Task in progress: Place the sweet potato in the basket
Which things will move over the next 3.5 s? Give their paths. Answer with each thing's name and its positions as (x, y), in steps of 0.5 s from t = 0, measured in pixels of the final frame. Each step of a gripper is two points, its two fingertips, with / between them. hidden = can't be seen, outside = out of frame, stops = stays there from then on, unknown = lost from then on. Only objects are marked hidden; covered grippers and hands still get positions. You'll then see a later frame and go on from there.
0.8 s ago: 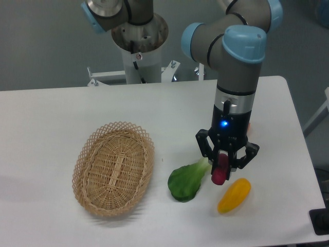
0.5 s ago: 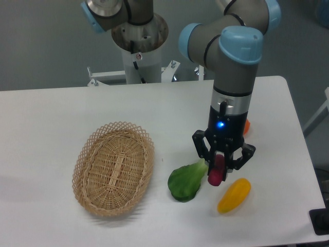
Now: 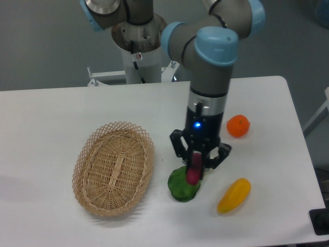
purple sweet potato: (194, 169) (157, 169) (140, 170) (124, 170) (113, 174) (117, 180) stops
gripper: (201, 177)/(192, 173) (165, 175)/(156, 172) (135, 178)/(129, 174) (115, 179)/(110, 175) (112, 181)/(104, 172) (128, 193)/(106, 179) (195, 190)/(163, 183) (240, 174)/(206, 164)

